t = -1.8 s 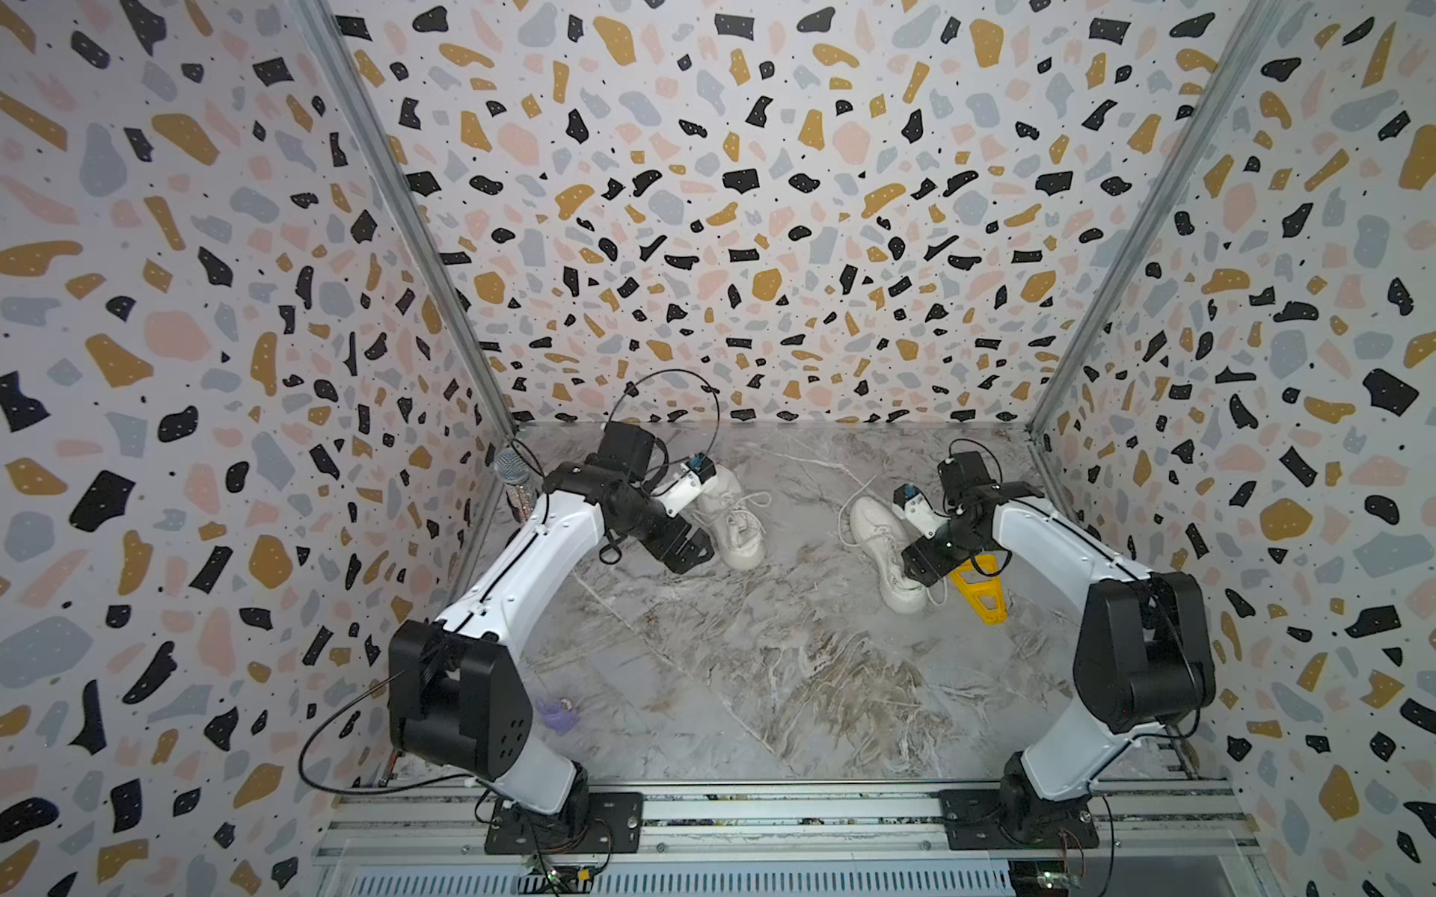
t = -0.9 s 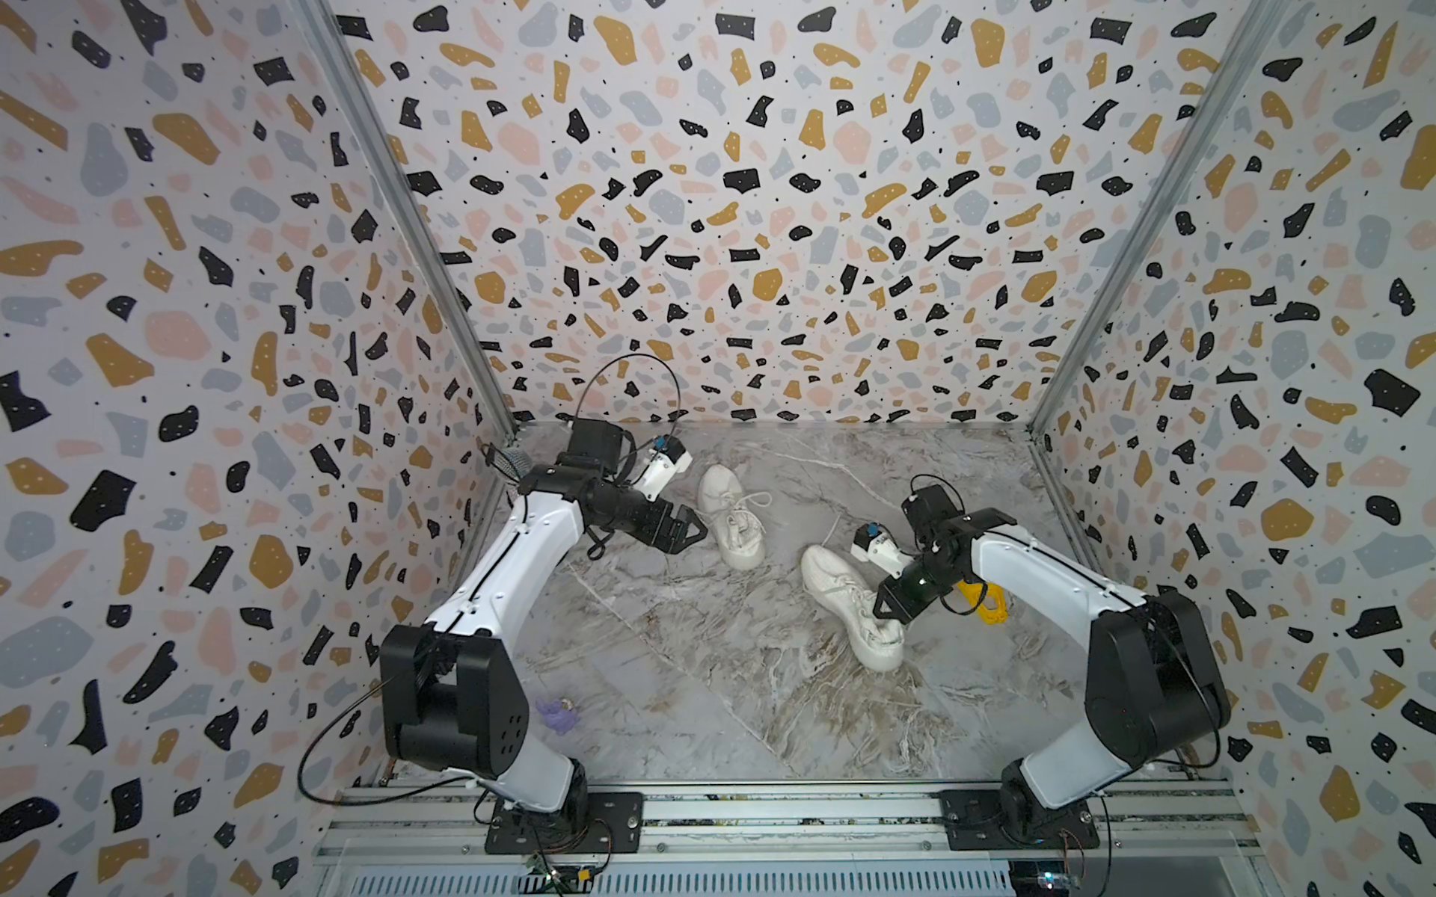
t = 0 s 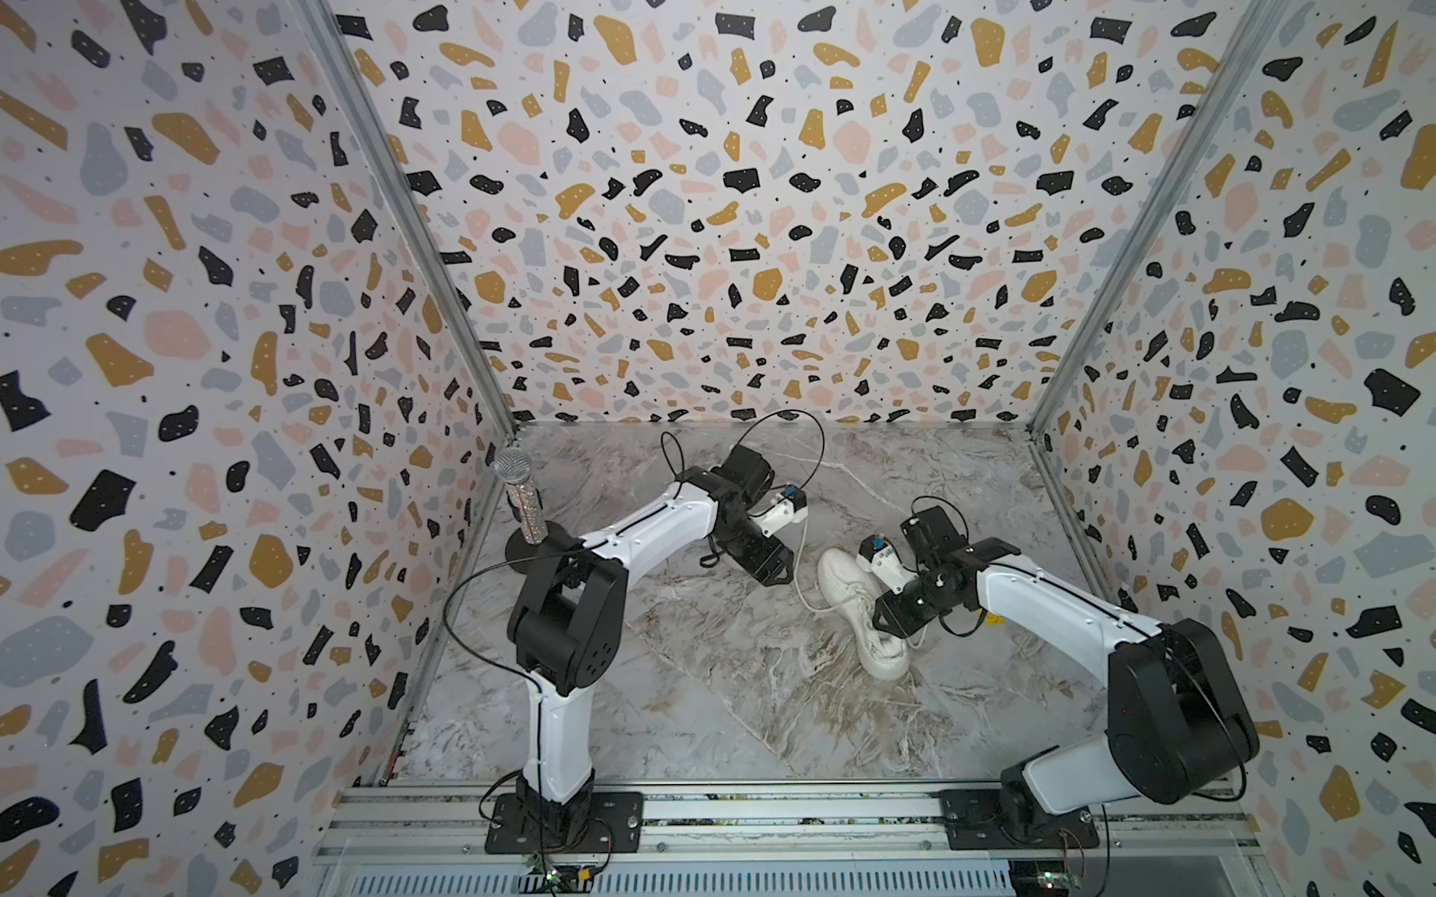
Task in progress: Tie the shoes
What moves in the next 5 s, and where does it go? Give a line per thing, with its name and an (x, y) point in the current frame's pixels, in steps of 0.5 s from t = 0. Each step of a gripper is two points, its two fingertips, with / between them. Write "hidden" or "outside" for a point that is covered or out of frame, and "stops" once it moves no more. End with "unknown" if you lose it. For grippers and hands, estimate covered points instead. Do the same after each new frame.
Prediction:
left gripper: (783, 588)/(794, 579) (801, 583)/(812, 572) (799, 581)/(810, 570) (792, 579)/(803, 570) (798, 582)/(807, 573) (777, 588)/(785, 582) (754, 589)/(761, 585) (738, 584)/(744, 580) (729, 584)/(736, 580) (734, 588)/(740, 583) (725, 579)/(732, 575)
right gripper: (873, 621)/(884, 632) (884, 601)/(897, 617) (918, 583)/(929, 597) (920, 592)/(933, 603) (920, 590)/(933, 601) (915, 587)/(928, 598) (898, 605)/(912, 614) (867, 640)/(880, 646) (856, 641)/(866, 646) (875, 623)/(884, 630) (863, 615)/(871, 622)

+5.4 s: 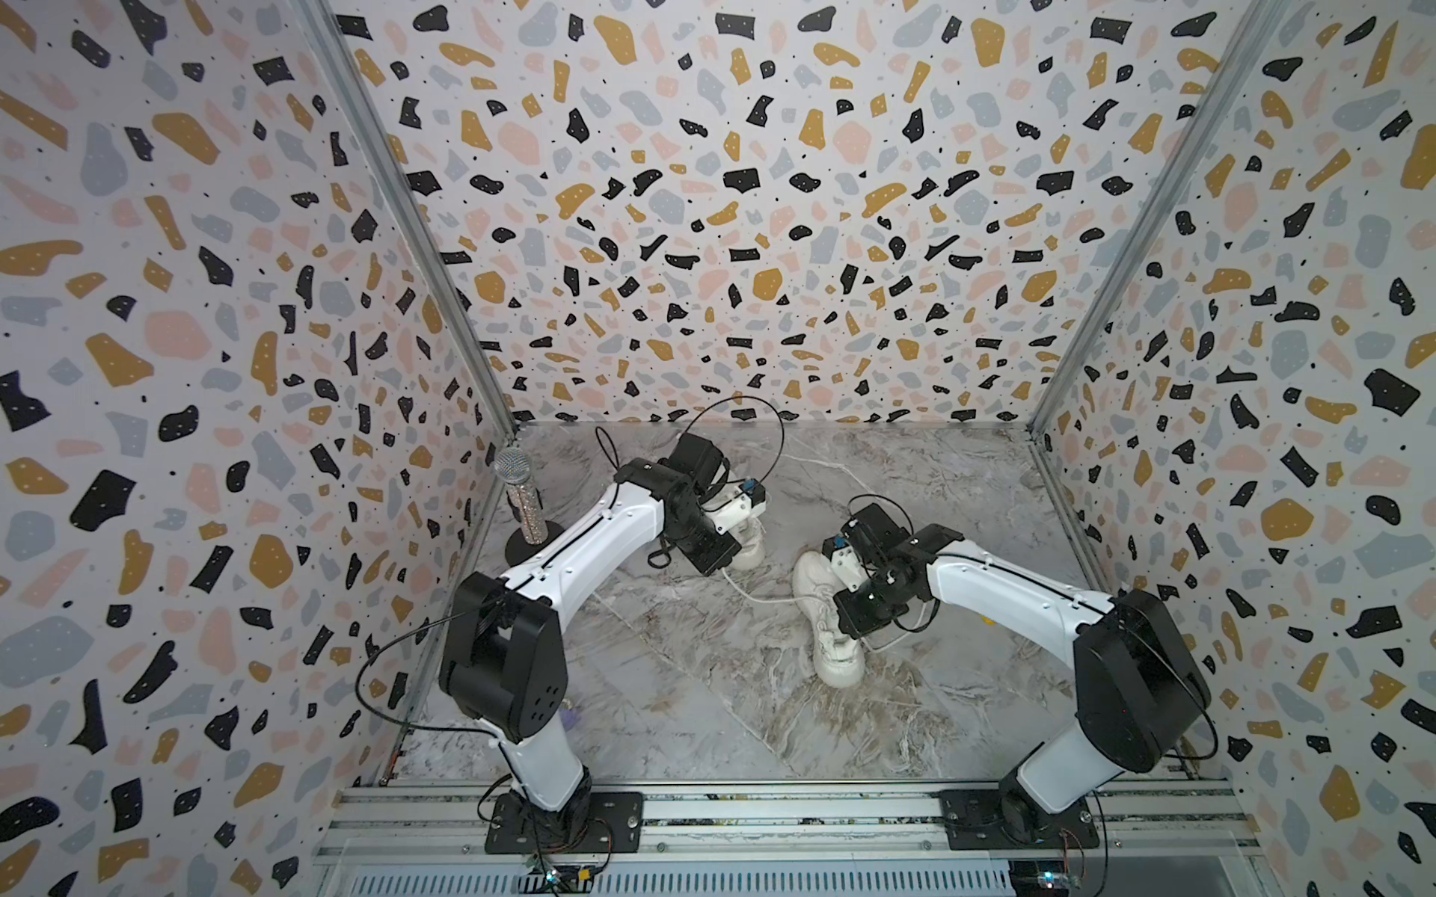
right gripper: (839, 628)/(848, 635) (819, 628)/(832, 639) (877, 616)/(892, 629) (921, 624)/(934, 635) (914, 619)/(926, 626) (908, 610)/(919, 617) (908, 609)/(916, 614) (898, 587)/(904, 592) (861, 530)/(866, 537) (845, 515)/(850, 522) (860, 488)/(865, 494)

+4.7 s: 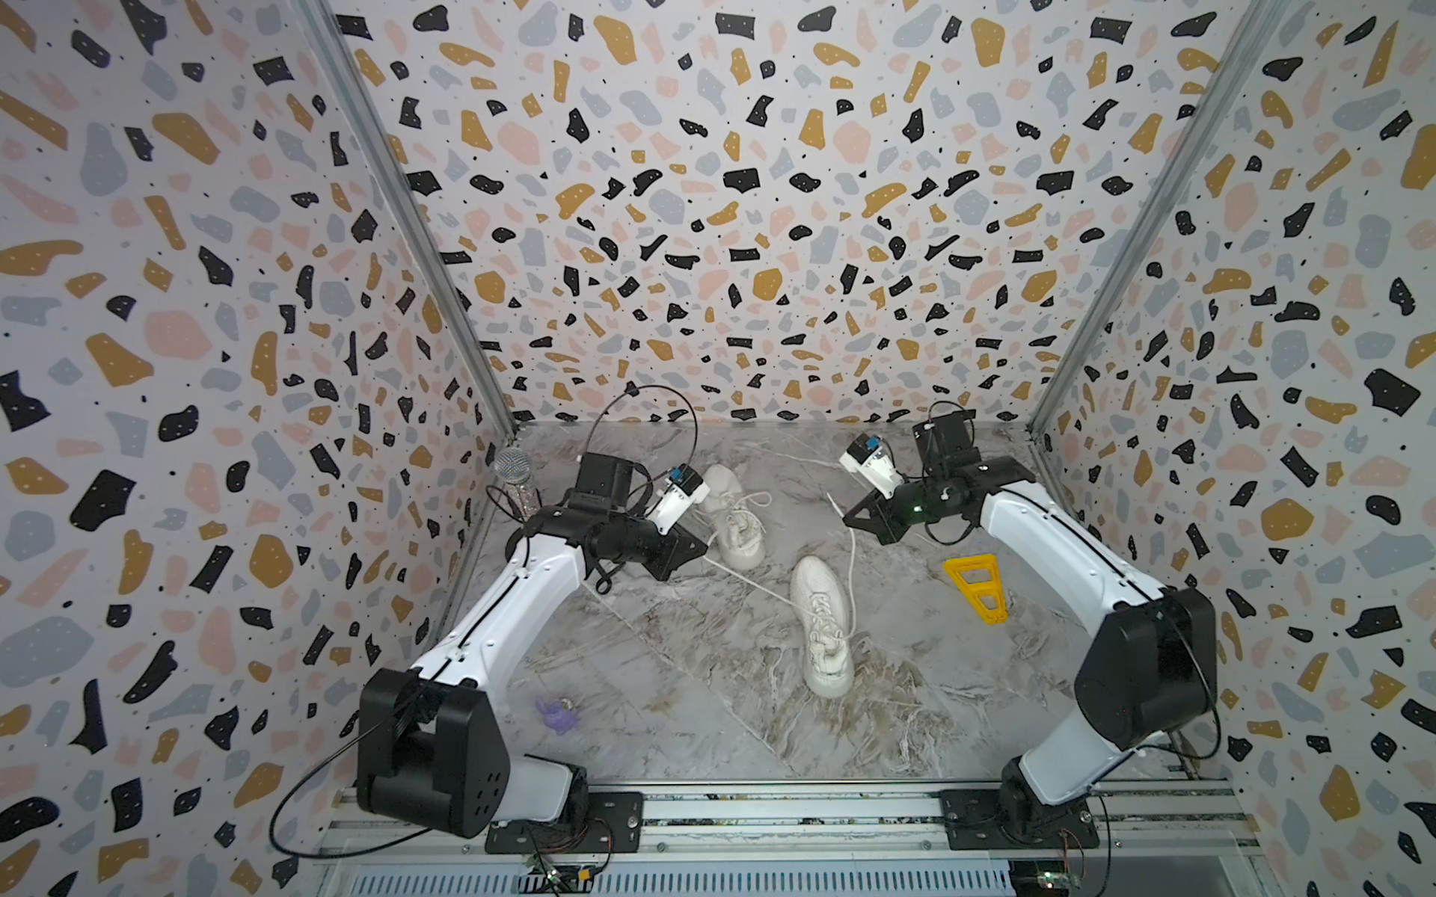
left gripper: (705, 554)/(707, 549) (708, 556)/(711, 551) (713, 562)/(715, 557) (712, 564)/(716, 560) (724, 561)/(729, 557) (755, 552)/(761, 547) (787, 542)/(793, 537) (805, 545)/(812, 540) (795, 573)/(805, 566) (783, 596)/(794, 589) (788, 601)/(797, 594)
right gripper: (844, 518)/(848, 525) (872, 468)/(876, 474) (836, 493)/(840, 500) (803, 546)/(807, 553) (798, 574)/(804, 581) (830, 562)/(839, 571) (863, 550)/(874, 560) (883, 543)/(896, 554) stops

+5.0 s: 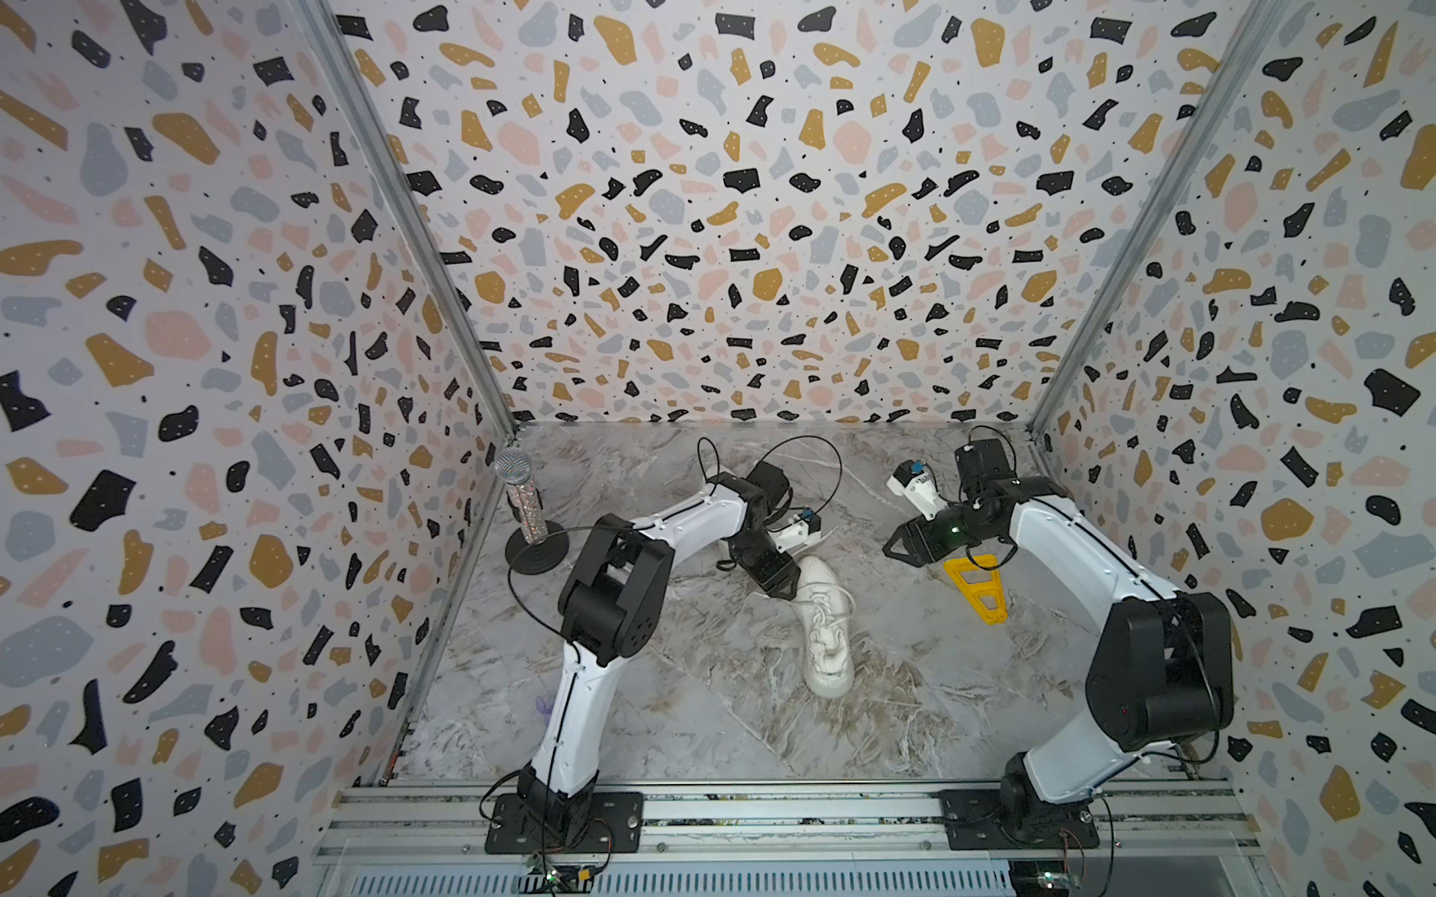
left gripper: (788, 601)/(797, 594) (783, 606)/(792, 599) (782, 611)/(791, 605) (779, 608)/(788, 602) (779, 587)/(787, 582) (785, 575)/(790, 570) (789, 571)/(793, 567) (794, 570)/(799, 565) (790, 565)/(794, 561) (774, 585)/(779, 581) (771, 592)/(776, 587)
right gripper: (882, 547)/(895, 558) (880, 550)/(894, 562) (880, 552)/(893, 563) (878, 553)/(892, 564) (852, 563)/(858, 575) (817, 575)/(821, 586) (803, 575)/(807, 587) (797, 576)/(801, 588) (799, 583)/(803, 590) (812, 585)/(817, 592) (813, 585)/(818, 592)

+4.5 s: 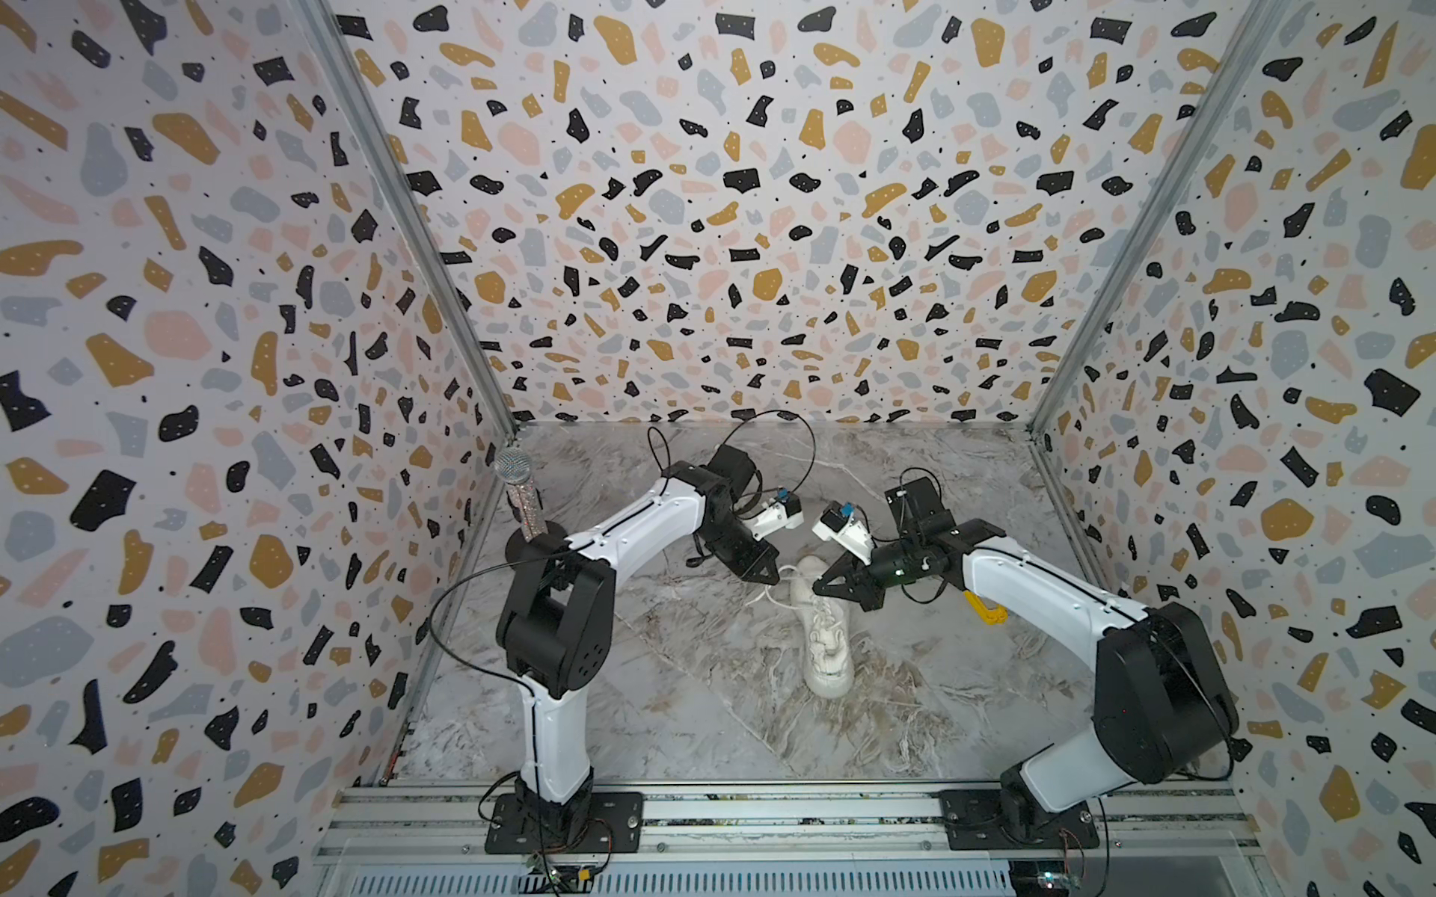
left gripper: (774, 585)/(779, 581) (771, 592)/(776, 587) (767, 599)/(773, 593) (766, 611)/(774, 604) (770, 630)/(779, 623) (770, 626)/(780, 618) (770, 623)/(780, 614) (769, 608)/(775, 602) (743, 592)/(748, 588) (689, 605)/(694, 599) (635, 617)/(639, 610)
right gripper: (812, 585)/(817, 592) (813, 585)/(818, 592) (814, 585)/(818, 592) (814, 585)/(819, 592) (814, 585)/(819, 592) (814, 585)/(819, 592) (815, 584)/(820, 591) (828, 570)/(833, 576) (867, 561)/(871, 568) (918, 591)/(921, 598) (969, 621)/(972, 628)

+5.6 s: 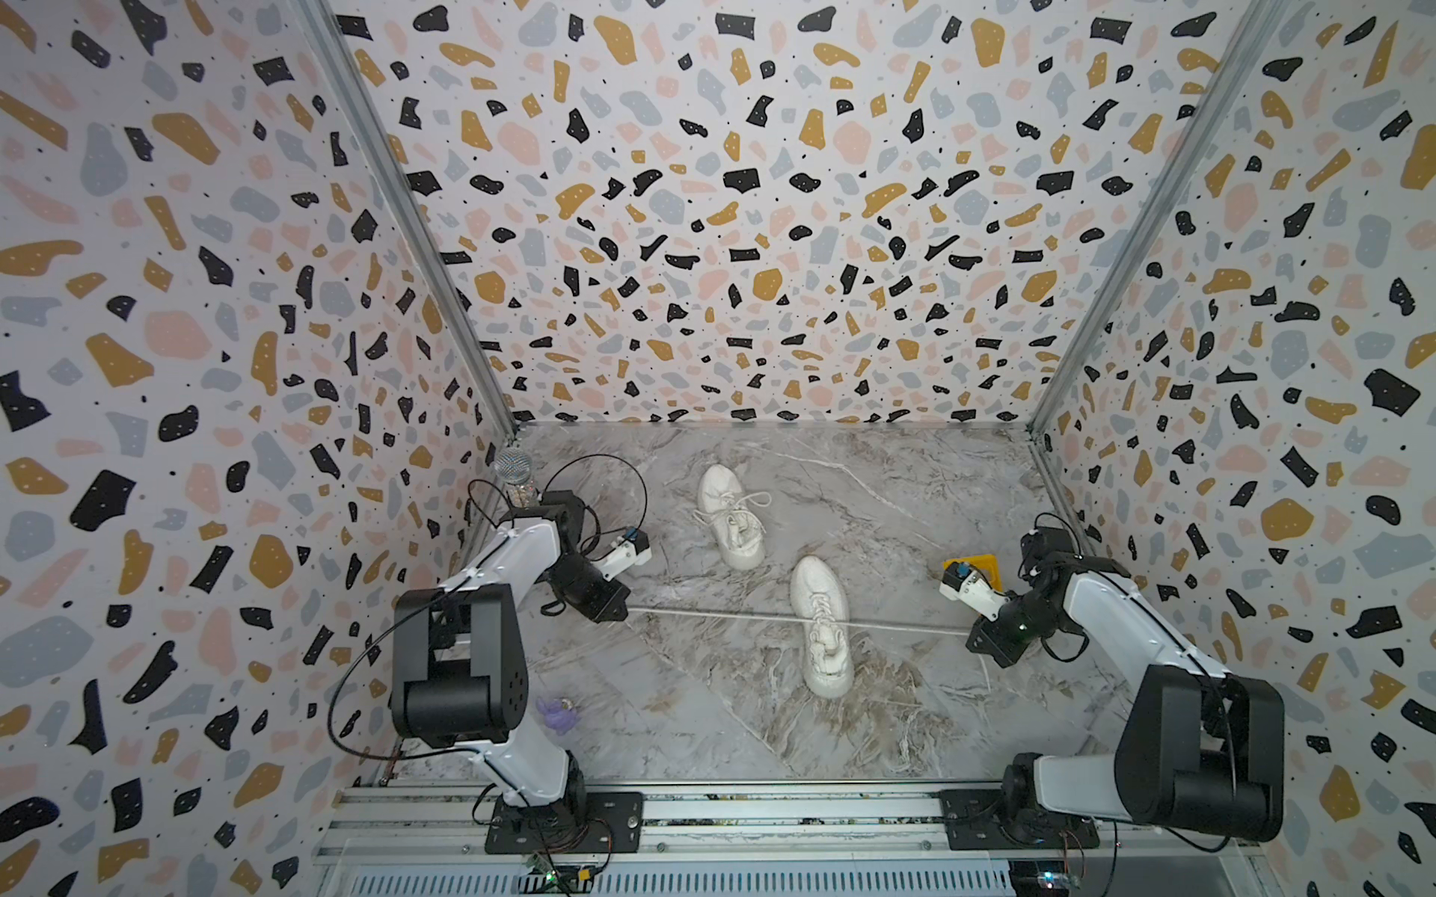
left gripper: (622, 619)/(628, 612) (691, 552)/(696, 547) (723, 525)/(727, 521) (724, 522)/(729, 517) (725, 520)/(729, 516) (723, 526)/(727, 521) (715, 601)/(720, 596) (734, 646)/(743, 639) (759, 637)/(778, 626) (795, 629)/(811, 616) (808, 624)/(822, 611)
right gripper: (967, 641)/(972, 648) (933, 637)/(942, 648) (869, 582)/(866, 600) (814, 581)/(813, 593) (792, 582)/(792, 593) (792, 588)/(794, 598) (803, 583)/(805, 590) (810, 587)/(813, 594) stops

